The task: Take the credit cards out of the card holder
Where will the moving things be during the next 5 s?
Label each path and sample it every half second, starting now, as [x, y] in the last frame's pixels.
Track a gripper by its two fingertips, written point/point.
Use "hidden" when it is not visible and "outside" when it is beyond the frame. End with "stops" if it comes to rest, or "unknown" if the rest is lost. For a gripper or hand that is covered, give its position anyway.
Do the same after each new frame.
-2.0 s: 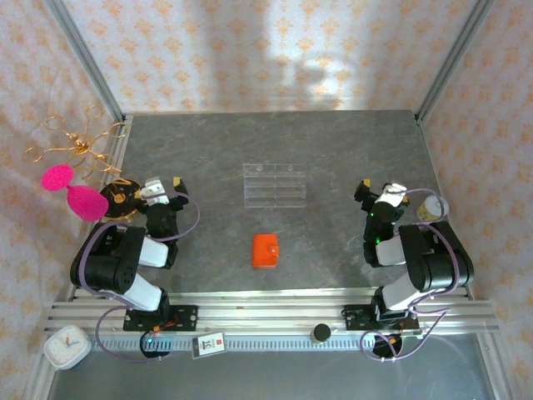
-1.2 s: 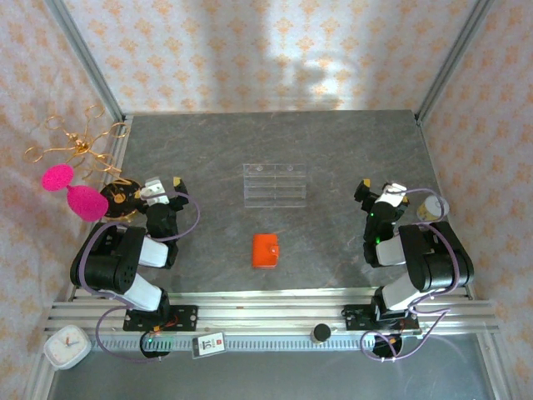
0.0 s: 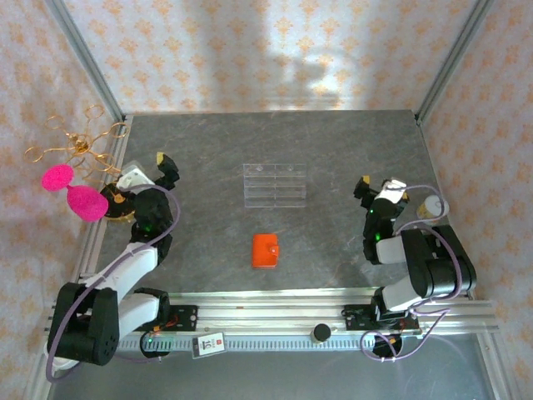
orange card holder: [265, 251] [265, 251] [265, 251] [265, 251] [264, 251] [262, 251] [262, 232] [256, 221] [253, 215] [248, 208] [247, 210]
robot's left gripper: [131, 172]/[158, 155] [140, 174]/[154, 155] [174, 166]/[184, 156] [223, 207]/[235, 203] [222, 214]/[234, 211] [230, 226]/[243, 224] [241, 224]/[248, 227] [249, 225]/[252, 228] [249, 220]/[249, 220] [247, 214]/[247, 214] [246, 216]/[247, 216]
robot's right gripper: [370, 178]/[397, 189] [395, 161]/[413, 184] [327, 179]/[341, 190] [276, 234]/[288, 236] [271, 236]/[277, 237] [268, 233]/[268, 233] [272, 213]/[272, 213] [263, 198]/[263, 198] [267, 198]/[276, 199] [258, 209]/[272, 209] [256, 208]/[266, 207]

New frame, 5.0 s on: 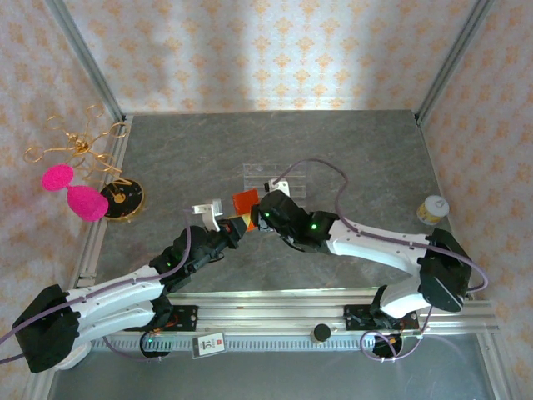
orange card holder: [247, 210] [250, 212] [252, 214] [254, 215] [258, 221] [264, 235] [258, 240] [257, 237] [263, 236] [262, 236] [257, 235]
robot's left gripper: [246, 216]/[247, 216] [248, 218]/[248, 218] [248, 219]/[249, 219] [251, 220]/[252, 220] [252, 221]/[252, 221] [257, 237]/[257, 237] [245, 238]/[255, 235] [227, 229]/[241, 226] [228, 235]/[241, 232] [236, 231]/[244, 229] [239, 227]/[247, 226]
robot's right gripper: [256, 208]/[266, 207] [272, 205]/[272, 205] [284, 204]/[301, 203] [266, 210]/[280, 207] [271, 209]/[274, 209] [280, 230]/[280, 230] [276, 242]/[276, 242] [270, 230]/[270, 230] [298, 238]/[298, 238] [297, 235]/[299, 236] [289, 228]/[306, 229]

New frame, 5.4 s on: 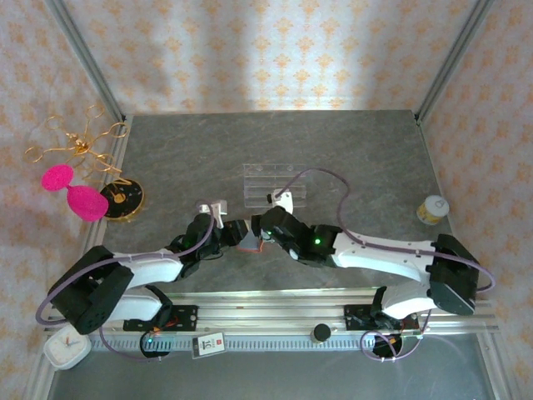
orange card holder: [254, 235] [261, 235] [263, 237] [263, 237] [263, 236] [263, 237] [263, 237] [265, 237] [267, 237] stops
robot's left gripper: [242, 224]/[247, 223] [272, 234]/[272, 234] [274, 238]/[274, 238] [240, 226]/[248, 224] [244, 231]/[250, 230] [253, 233]/[257, 232] [251, 230]/[255, 229] [251, 232]/[252, 232] [251, 234]/[251, 234] stops
robot's right gripper: [257, 216]/[272, 214] [285, 222]/[287, 222] [283, 231]/[283, 231] [284, 233]/[284, 233] [283, 233]/[283, 233] [283, 233]/[283, 233] [282, 234]/[282, 234] [275, 234]/[279, 234] [269, 234]/[279, 234] [264, 230]/[278, 230] [256, 233]/[270, 232]

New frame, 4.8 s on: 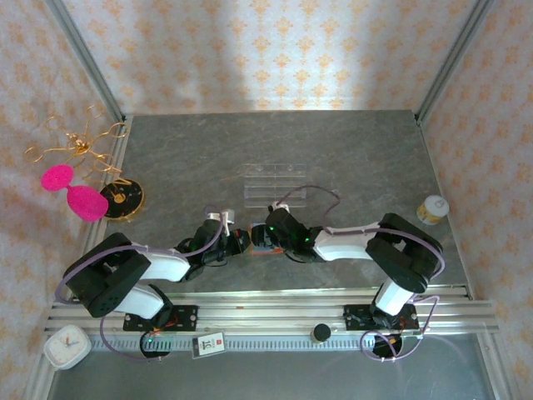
orange card holder: [272, 238] [272, 236] [268, 233] [268, 236] [272, 245] [272, 236] [272, 228] [271, 221] [271, 217] [269, 216] [266, 216]
robot's left gripper: [252, 236]/[252, 236] [246, 235]/[248, 235] [241, 227]/[243, 227] [245, 235]/[248, 234] [241, 230]/[247, 229] [242, 233]/[248, 232] [245, 227]/[248, 227] [244, 223]/[246, 223] [243, 221]/[245, 222] [235, 219]/[239, 221] [236, 218]/[238, 220]
robot's right gripper: [256, 233]/[272, 232] [255, 234]/[272, 231] [254, 233]/[266, 230] [264, 234]/[264, 234] [271, 242]/[271, 242] [271, 229]/[271, 229] [272, 220]/[272, 220] [271, 215]/[271, 215] [272, 211]/[272, 211] [273, 209]/[273, 209] [268, 207]/[268, 207]

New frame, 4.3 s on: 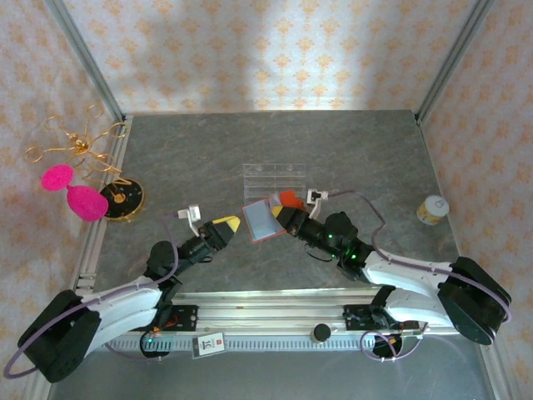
orange card holder: [271, 216] [267, 216] [264, 216] [261, 217] [260, 220] [260, 224] [263, 233] [265, 243] [265, 248] stops
teal credit card: hidden hidden hidden hidden hidden [250, 225] [253, 233] [256, 242] [255, 247] stops
robot's left gripper: [236, 217]/[239, 219] [236, 218]/[239, 221] [236, 218]/[238, 220] [238, 219]/[239, 220] [238, 219]/[238, 220] [244, 222]/[244, 222] [250, 238]/[250, 238] [248, 239]/[248, 239] [239, 235]/[244, 234] [250, 247]/[250, 247] [250, 246]/[250, 246]
robot's right gripper: [274, 209]/[274, 209] [269, 208]/[269, 208] [266, 208]/[266, 208] [265, 209]/[265, 209] [265, 210]/[265, 210] [274, 222]/[285, 227] [274, 231]/[287, 231] [266, 243]/[274, 243] [271, 241]/[276, 241] [267, 241]/[272, 241] [263, 236]/[269, 236]

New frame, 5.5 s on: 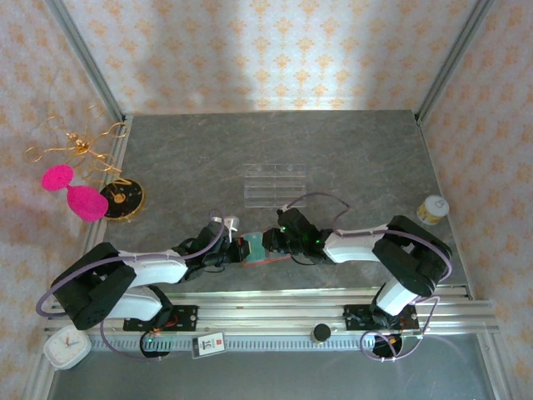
teal credit card: [254, 248] [255, 248] [258, 248] [263, 249] [263, 249] [264, 248] [271, 249] [277, 249] stops
robot's left gripper: [250, 246]/[250, 246] [251, 246]/[251, 246] [252, 246]/[252, 246] [252, 246]/[252, 246] [259, 244]/[259, 244] [259, 246]/[259, 246] [259, 246]/[259, 246] [257, 247]/[257, 247] [267, 247]/[268, 247] stops
robot's right gripper: [264, 240]/[267, 240] [263, 241]/[264, 241] [268, 243]/[268, 243] [274, 245]/[274, 245] [273, 245]/[273, 245] [273, 244]/[273, 244] [281, 246]/[281, 246] [289, 244]/[289, 244] [286, 246]/[286, 246] [278, 244]/[285, 246] [283, 242]/[283, 242]

